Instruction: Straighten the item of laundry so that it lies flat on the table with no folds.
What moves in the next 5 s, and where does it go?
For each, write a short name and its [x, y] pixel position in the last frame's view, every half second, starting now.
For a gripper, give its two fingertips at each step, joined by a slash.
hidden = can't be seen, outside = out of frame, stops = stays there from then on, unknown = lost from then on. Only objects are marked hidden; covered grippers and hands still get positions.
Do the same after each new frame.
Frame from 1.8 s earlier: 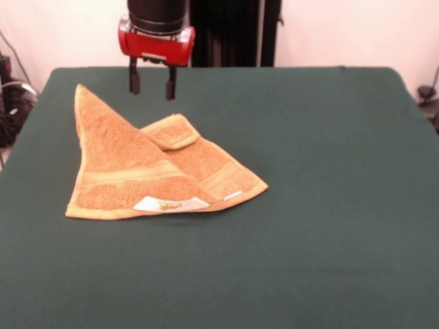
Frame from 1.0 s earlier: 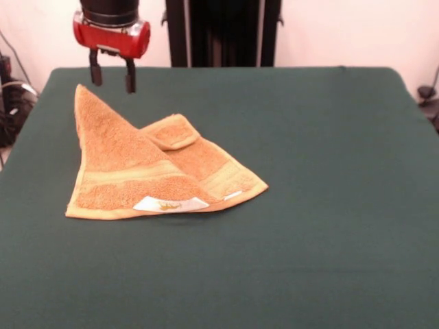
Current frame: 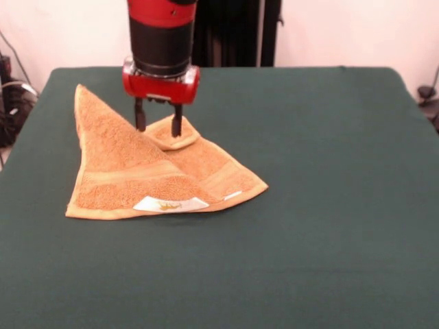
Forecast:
gripper: [175, 136]/[149, 132] [161, 157]/[136, 152] [164, 173]/[139, 168] [159, 163]/[134, 157] [157, 148]/[131, 141] [170, 122]/[144, 113] [180, 123]/[156, 113] [188, 132]/[166, 122] [184, 138]/[165, 127] [184, 137]/[166, 125] [175, 123]/[158, 109]

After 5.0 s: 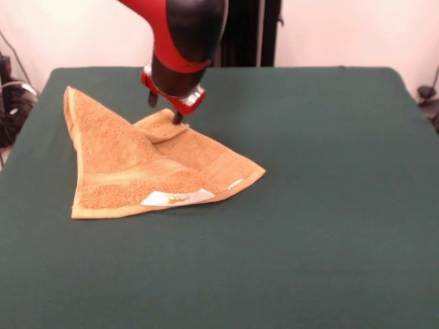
gripper: [173, 119]/[157, 106] [173, 97]/[158, 83] [183, 83]/[168, 69] [189, 53]/[173, 38] [176, 51]/[158, 34] [166, 56]/[146, 40] [147, 83]/[127, 66] [133, 119]/[112, 103] [149, 142]/[127, 127] [163, 154]/[143, 140] [172, 156]/[152, 142]

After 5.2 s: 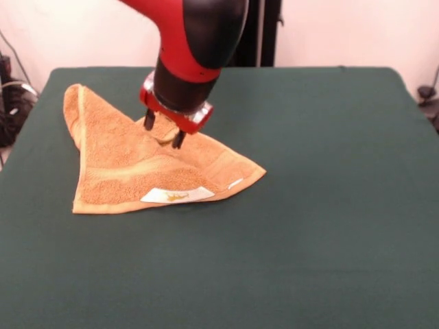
gripper: [173, 146]/[153, 132] [170, 117]/[149, 101] [163, 114]/[142, 98] [155, 121]/[136, 106] [151, 138]/[133, 123] [151, 143]/[135, 128] [158, 126]/[142, 112] [161, 98]/[147, 83] [164, 92]/[149, 77] [179, 74]/[162, 59] [164, 75]/[147, 59]

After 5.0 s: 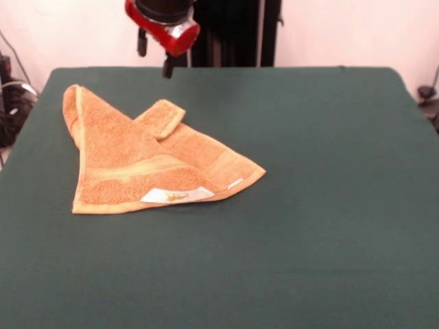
orange towel: [145, 156] [145, 156] [146, 156] [148, 153] [148, 153] [148, 153] [148, 152] [145, 151] [135, 147] stops
gripper: [164, 75]/[147, 59] [142, 101]/[125, 85] [144, 143]/[128, 128] [157, 150]/[141, 135] [184, 132]/[168, 118] [194, 129]/[177, 115] [182, 133]/[166, 119] [176, 133]/[160, 118] [158, 124]/[143, 108] [138, 104]/[125, 88] [131, 104]/[119, 88]

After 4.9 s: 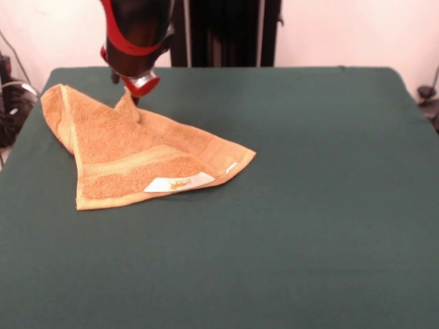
orange towel: [134, 146] [134, 146] [134, 147] [133, 148] [133, 148] [132, 149] [134, 146] [141, 136] [143, 144] [145, 142] [147, 133]
gripper: [134, 102]/[122, 86] [130, 106]/[118, 90] [129, 108]/[117, 93] [130, 113]/[117, 98] [136, 115]/[122, 100] [132, 107]/[132, 107] [134, 102]/[134, 102] [152, 60]/[151, 60] [143, 116]/[143, 116] [162, 112]/[162, 112] [186, 74]/[186, 74]

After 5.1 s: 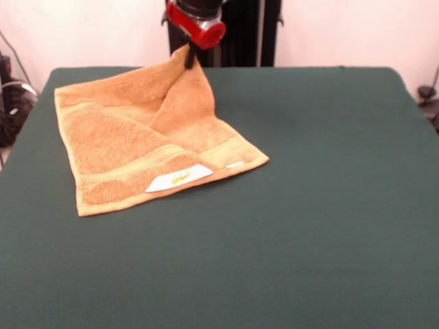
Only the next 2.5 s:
orange towel: [147, 132] [148, 128] [147, 121] stops
gripper: [187, 66]/[187, 65] [176, 61]/[176, 61] [178, 57]/[177, 57] [191, 65]/[182, 54] [210, 54]/[200, 42] outside

